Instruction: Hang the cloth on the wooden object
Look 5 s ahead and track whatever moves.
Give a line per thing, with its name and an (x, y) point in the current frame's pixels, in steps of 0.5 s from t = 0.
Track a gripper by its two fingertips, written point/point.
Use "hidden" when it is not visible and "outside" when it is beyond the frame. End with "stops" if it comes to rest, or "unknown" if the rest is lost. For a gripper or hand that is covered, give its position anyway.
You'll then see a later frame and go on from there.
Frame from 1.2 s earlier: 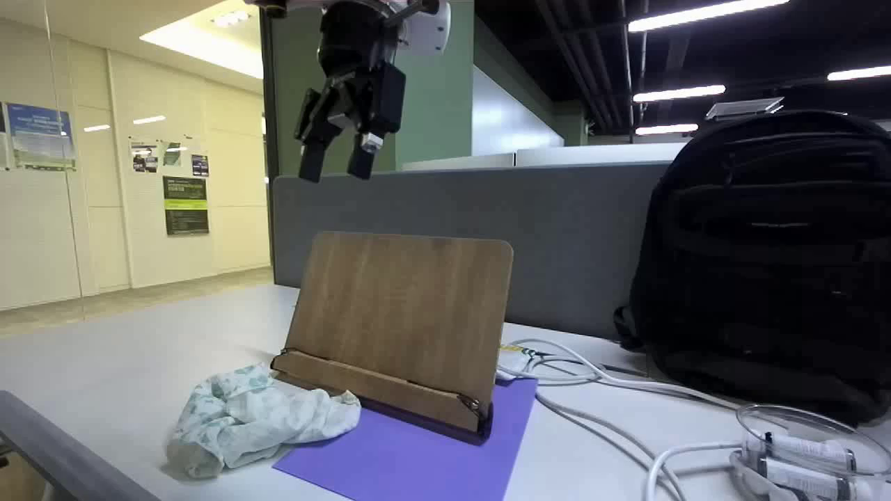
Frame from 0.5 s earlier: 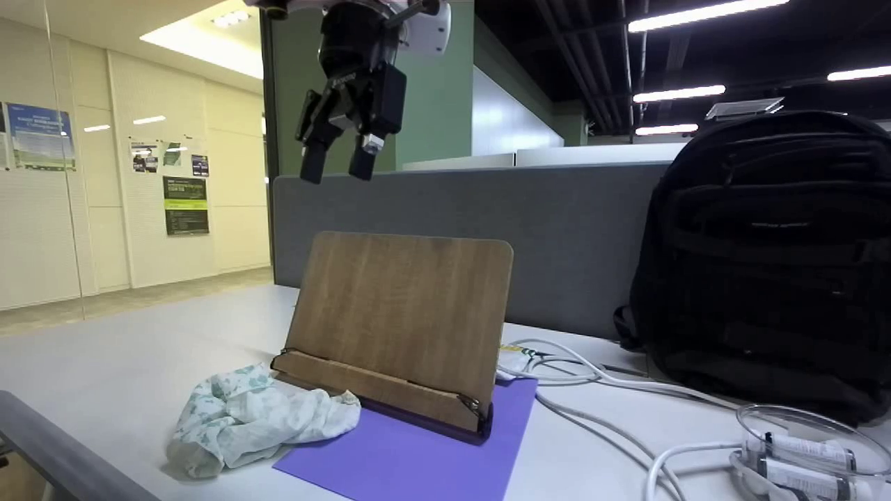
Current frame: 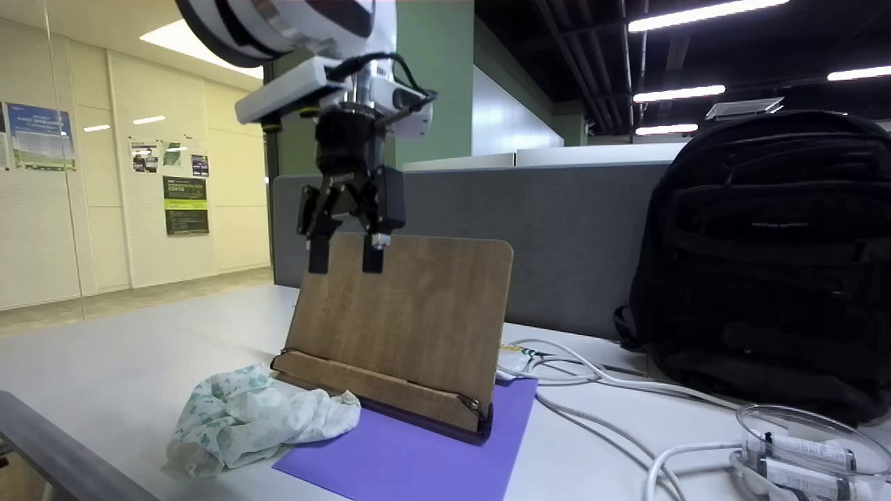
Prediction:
white cloth with green pattern: (253, 420) (253, 420) (253, 420) (254, 420) (255, 421) (256, 422) (256, 419) (264, 390) (252, 359) (283, 309) (320, 256)
gripper: (373, 270)/(321, 271) (321, 367)/(269, 356) (305, 394)/(252, 380) (306, 403)/(246, 395) (302, 414)/(246, 414) (286, 422)/(263, 421) (264, 413)/(263, 413) (268, 334)/(267, 334) (237, 286)/(236, 286) (263, 273)/(262, 273) (328, 202)/(328, 202)

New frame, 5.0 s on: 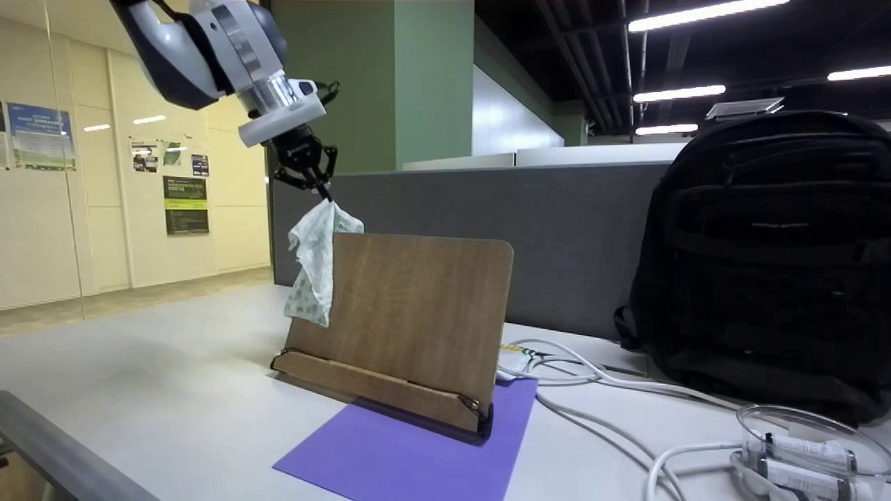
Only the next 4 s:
white cloth with green pattern: (320, 256) (335, 223) (376, 198) (382, 193) (386, 178) (388, 182) (381, 200) (380, 235) (390, 295)
gripper: (328, 202)/(328, 202) (339, 156)/(338, 156) (377, 119)/(376, 119) (377, 123)/(376, 123) (381, 100)/(380, 101) (383, 102)/(382, 103) (382, 132)/(381, 133) (381, 138)/(372, 144) (372, 125)/(345, 142)

